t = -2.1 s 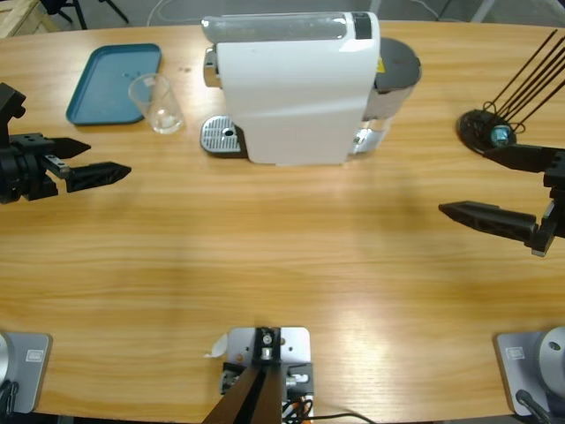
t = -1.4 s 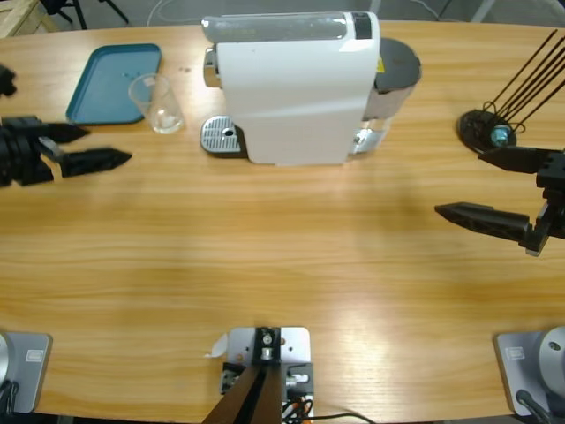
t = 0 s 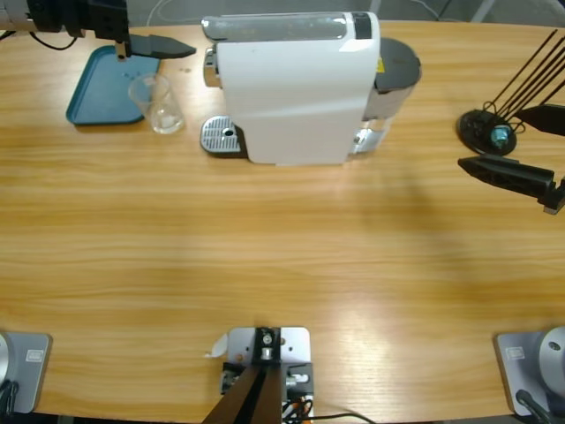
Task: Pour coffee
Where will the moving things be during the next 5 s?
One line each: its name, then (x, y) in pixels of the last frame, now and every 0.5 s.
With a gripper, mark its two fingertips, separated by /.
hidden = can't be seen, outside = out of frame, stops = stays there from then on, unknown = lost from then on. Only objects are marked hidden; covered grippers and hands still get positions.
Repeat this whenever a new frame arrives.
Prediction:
chrome coffee machine lid: (275, 27) (275, 27) (275, 27) (275, 26) (285, 22) (330, 15) (339, 14) stops
robot's left gripper: (174, 40)/outside (187, 11)/outside (193, 0)/(193, 0) (190, 1)/(190, 1) outside outside outside/(16, 33) outside/(19, 131) stops
robot's right gripper: (485, 164)/(537, 121) (485, 164)/(536, 121) (485, 164)/(536, 121) (485, 161)/(536, 118) (484, 161)/(536, 118) (485, 162)/(536, 119) (539, 130)/outside (534, 128)/(563, 133) (506, 136)/(532, 141) (506, 140)/(532, 146) (502, 139)/(527, 145)

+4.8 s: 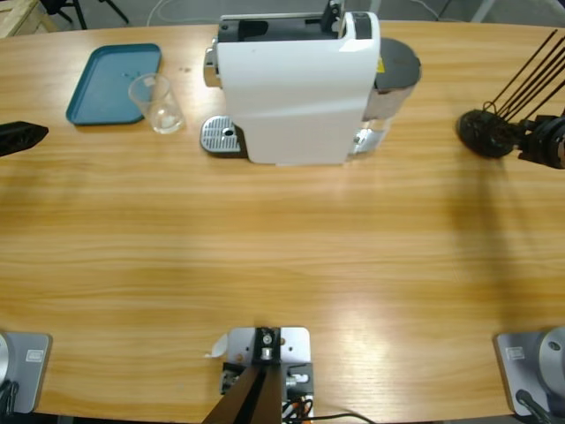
teal coffee capsule: hidden hidden hidden (500, 134) (500, 134) (517, 118) (558, 73) (554, 32) (473, 20) (289, 21) (237, 16)
robot's left gripper: outside/(18, 130) outside/(19, 131) outside/(19, 131) outside/(20, 131) outside/(20, 130) outside/(20, 131) outside/(20, 130) outside/(21, 129) outside/(30, 134) outside/(34, 137) outside/(34, 136)
robot's right gripper: (504, 138)/(530, 144) (503, 137)/(528, 143) (502, 141)/(526, 147) (512, 142)/(512, 142) (512, 142)/(512, 142) (534, 124)/(534, 124) outside outside (496, 26)/(496, 26) (317, 4)/(317, 4) (265, 1)/(265, 1)

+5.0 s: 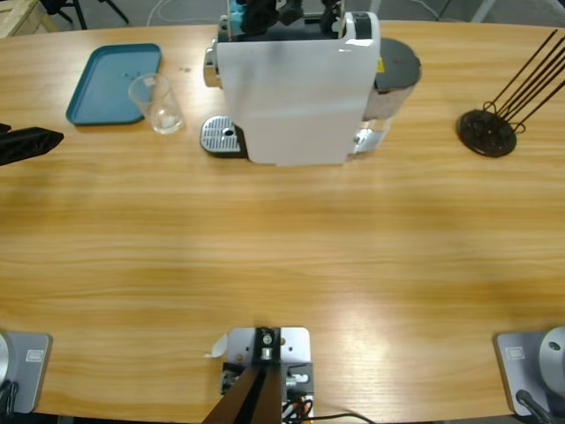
chrome coffee machine lid: (339, 14) (339, 14) (339, 14) (339, 14) (339, 14) (339, 14) (339, 14) (339, 14) (337, 14) (329, 12) (316, 11)
teal coffee capsule: (237, 16) (239, 8) (243, 13) (246, 17) (250, 22) hidden hidden hidden hidden hidden hidden
robot's right gripper: (265, 1)/(265, 1) outside (265, 1)/(265, 1) (269, 5)/(269, 5) (267, 41)/outside (253, 25)/outside outside outside outside outside outside

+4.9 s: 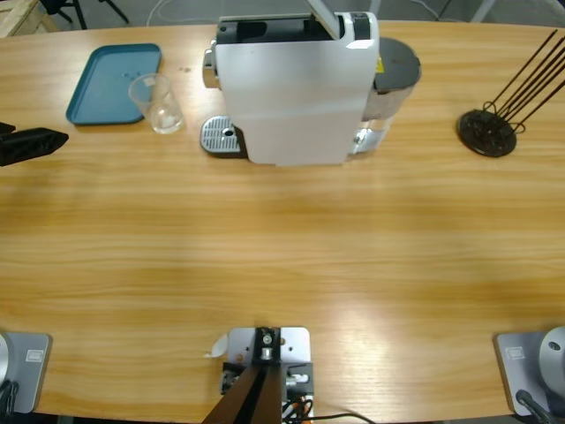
chrome coffee machine lid: (322, 11) (291, 13) (272, 17) (273, 23) (275, 27) stops
robot's left gripper: outside/(39, 136) outside/(41, 137) outside/(41, 137) outside/(41, 137) outside/(41, 138) outside/(48, 98) (84, 78)/(129, 96) (105, 70)/(146, 85) (119, 76)/(159, 92) (117, 73)/(159, 88) (126, 80)/(162, 92)
robot's right gripper: outside outside (259, 6)/(259, 6) (256, 16)/(256, 16) (239, 43)/(240, 42) outside (470, 94)/(535, 11) (481, 126)/(542, 48) (478, 127)/(539, 51) (475, 125)/(536, 53) (475, 126)/(535, 54)

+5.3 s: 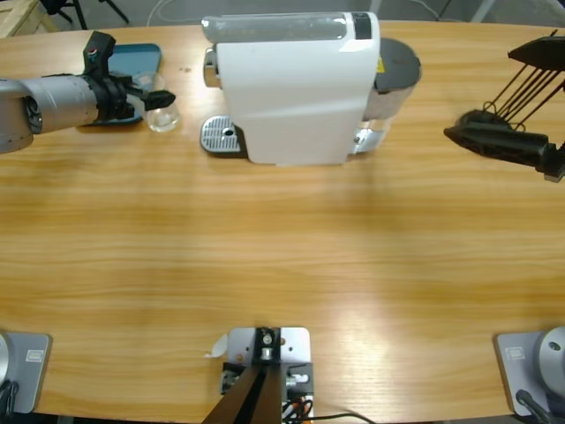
clear glass cup: (154, 102) (147, 87) (185, 113) (201, 118) (206, 119) (206, 119) (205, 119) (205, 119) (210, 120) stops
robot's left gripper: (134, 87)/(158, 95) (138, 72)/(138, 72) (178, 102)/(178, 102) (184, 94)/(210, 112) (189, 104)/(221, 127) (166, 100)/(200, 126) (110, 126)/(147, 145) (133, 103)/(171, 115) (139, 100)/(176, 113) (48, 114)/(92, 126) (12, 130)/(58, 152)
robot's right gripper: (473, 132)/(533, 60) (468, 136)/(527, 67) (500, 158)/(559, 87) (504, 166)/(561, 97) (505, 167)/(563, 97) (506, 170)/(563, 101) (503, 179)/(557, 111) (522, 187)/outside (532, 192)/outside outside (509, 21)/(509, 21)

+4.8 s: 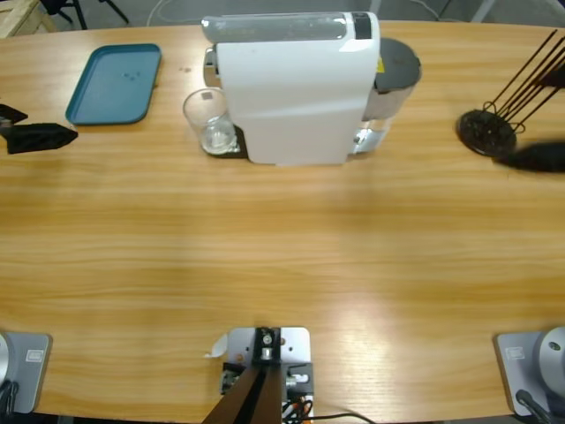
robot's left gripper: (3, 111)/(50, 131) (13, 133)/(60, 153) (17, 134)/(64, 154) (18, 134)/(65, 155) (18, 134)/(65, 155) (21, 136)/(68, 156) (21, 136)/(68, 156) (22, 136)/(69, 157) (22, 134)/(69, 155) (27, 135)/(73, 156) (33, 137)/(78, 159)
robot's right gripper: (536, 118)/(550, 89) outside outside outside outside outside (374, 4)/(374, 4) outside (385, 5)/outside (408, 38)/(457, 0) (413, 49)/(461, 11)

